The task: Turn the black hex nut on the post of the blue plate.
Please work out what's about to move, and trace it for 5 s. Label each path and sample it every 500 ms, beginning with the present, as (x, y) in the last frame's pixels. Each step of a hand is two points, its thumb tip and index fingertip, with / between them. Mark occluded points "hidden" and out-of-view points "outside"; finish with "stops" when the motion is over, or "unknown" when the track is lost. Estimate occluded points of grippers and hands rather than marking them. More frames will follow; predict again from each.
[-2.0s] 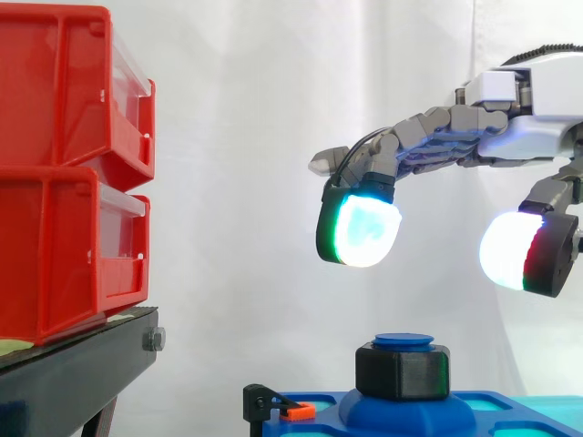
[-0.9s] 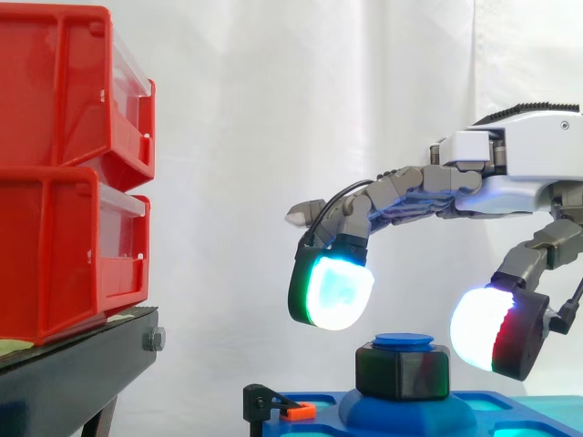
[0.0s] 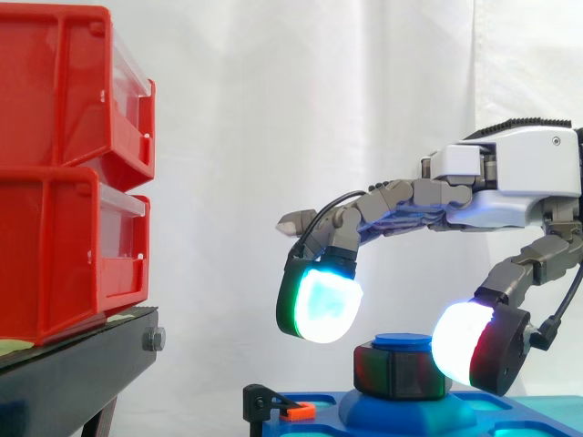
robot hand: (437, 351)/(329, 338) (441, 354)/(333, 342) (444, 355)/(333, 341) (446, 357)/(334, 343) (450, 365)/(339, 352) (450, 369)/(340, 356) (446, 366)/(336, 351) (444, 364)/(335, 347) (445, 368)/(337, 352) (449, 374)/(341, 359) (447, 369)/(340, 355)

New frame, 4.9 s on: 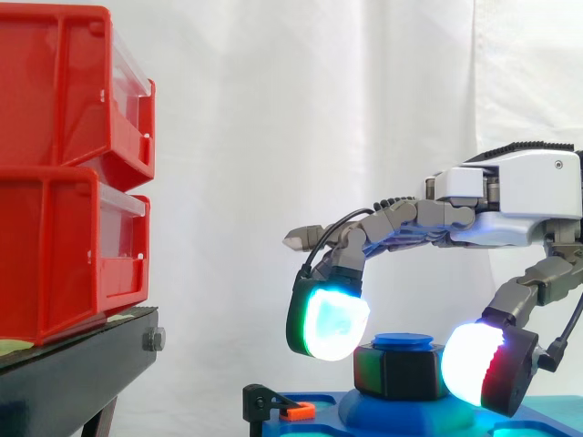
robot hand: (446, 370)/(340, 355) (448, 368)/(341, 355) (450, 367)/(342, 356) (452, 367)/(345, 358) (454, 368)/(347, 360) (455, 369)/(350, 362) (457, 368)/(349, 361) (463, 363)/(350, 357) (472, 370)/(346, 358) (477, 371)/(347, 363) (484, 366)/(356, 368)

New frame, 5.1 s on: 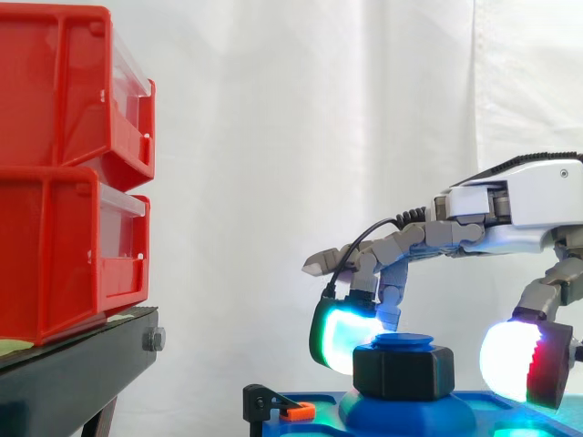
robot hand: (486, 365)/(358, 369) (492, 341)/(363, 353) (500, 353)/(371, 361) (472, 309)/(341, 316) (463, 313)/(329, 320) (471, 332)/(333, 340) (461, 346)/(325, 352) (467, 354)/(331, 360) (473, 362)/(337, 368) (479, 364)/(339, 372) (486, 357)/(342, 368)

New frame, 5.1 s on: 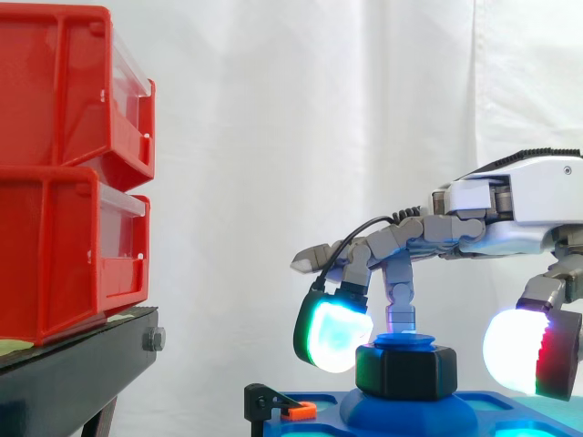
robot hand: (487, 355)/(343, 367) (506, 365)/(351, 369) (511, 349)/(359, 360) (502, 315)/(357, 335) (489, 276)/(353, 306) (470, 271)/(332, 308) (480, 281)/(333, 339) (484, 271)/(334, 355) (473, 244)/(324, 352) (469, 228)/(319, 346) (470, 249)/(311, 341)

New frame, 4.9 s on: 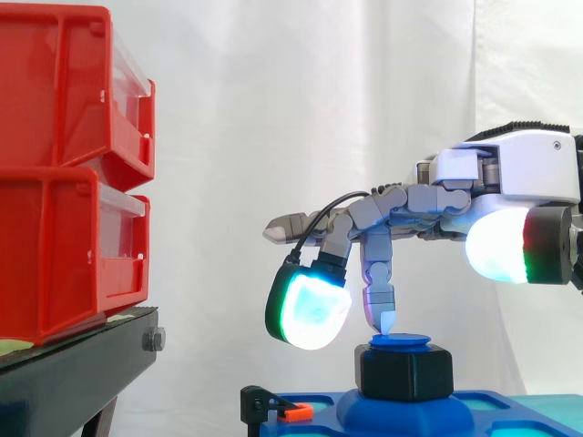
robot hand: (471, 247)/(316, 344) (467, 256)/(290, 329) (468, 264)/(292, 331) (477, 280)/(302, 349) (484, 296)/(308, 364) (487, 312)/(311, 380) (491, 324)/(316, 391) (497, 327)/(323, 395) (497, 327)/(327, 395) (493, 325)/(330, 393) (490, 324)/(332, 393)

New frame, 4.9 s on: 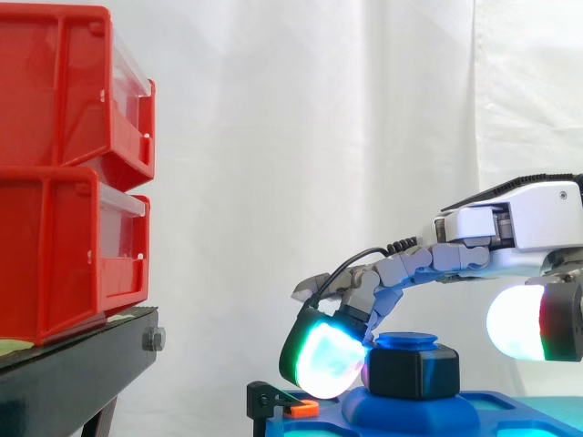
robot hand: (492, 324)/(332, 393) (485, 326)/(336, 393) (486, 326)/(336, 392) (488, 325)/(340, 391) (490, 326)/(341, 392) (489, 325)/(340, 391) (488, 339)/(340, 391) (469, 369)/(340, 392) (464, 377)/(340, 392) (468, 381)/(340, 393) (473, 385)/(341, 393)

